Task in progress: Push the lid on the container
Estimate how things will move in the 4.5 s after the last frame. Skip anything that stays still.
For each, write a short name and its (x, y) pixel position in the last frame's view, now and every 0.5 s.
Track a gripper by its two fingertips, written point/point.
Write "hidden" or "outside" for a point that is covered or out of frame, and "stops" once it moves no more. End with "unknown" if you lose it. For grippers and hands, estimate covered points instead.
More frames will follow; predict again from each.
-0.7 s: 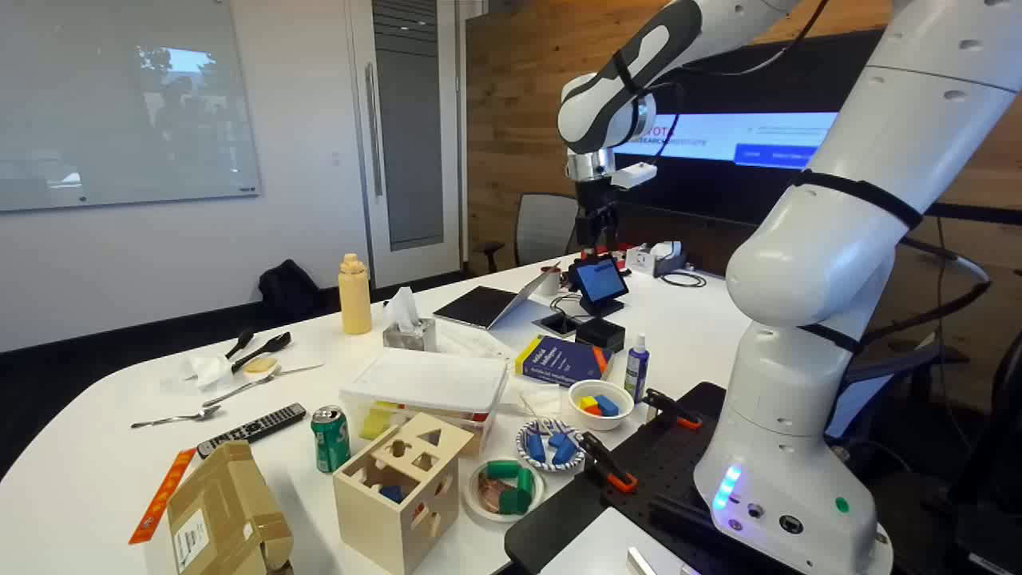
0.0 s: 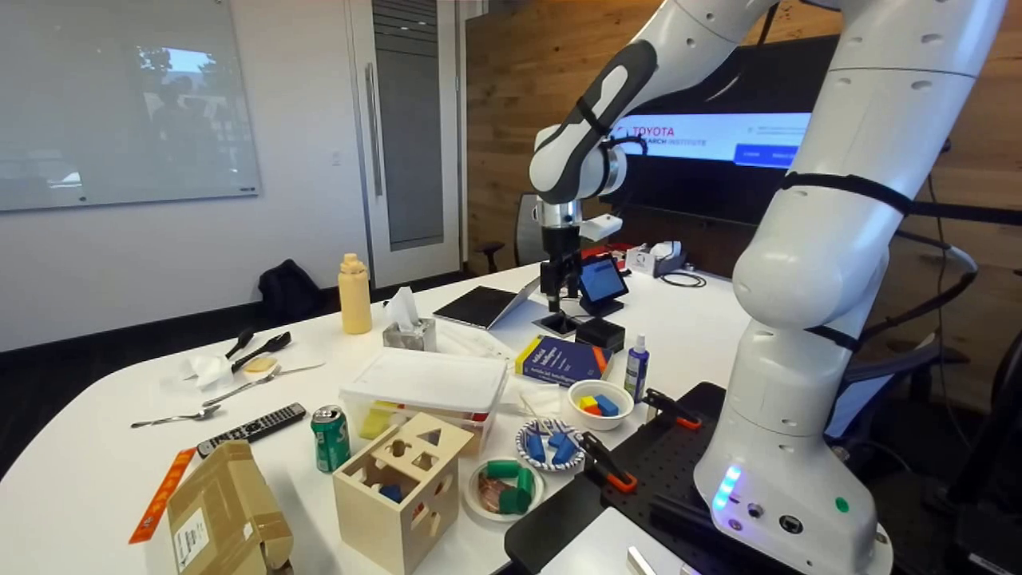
translucent white container lid: (426, 379) (426, 379) (426, 379) (425, 378) (419, 375) (411, 375) (398, 373) (386, 371) (374, 369) (371, 367)
gripper: (571, 297)/(555, 310) (543, 348)/(529, 365) (525, 371)/(512, 390) (515, 373)/(503, 392) (508, 376)/(496, 394) (497, 376)/(485, 395) (481, 381)/(470, 400) (468, 380)/(457, 399) (452, 379)/(441, 398) (444, 376)/(433, 395)

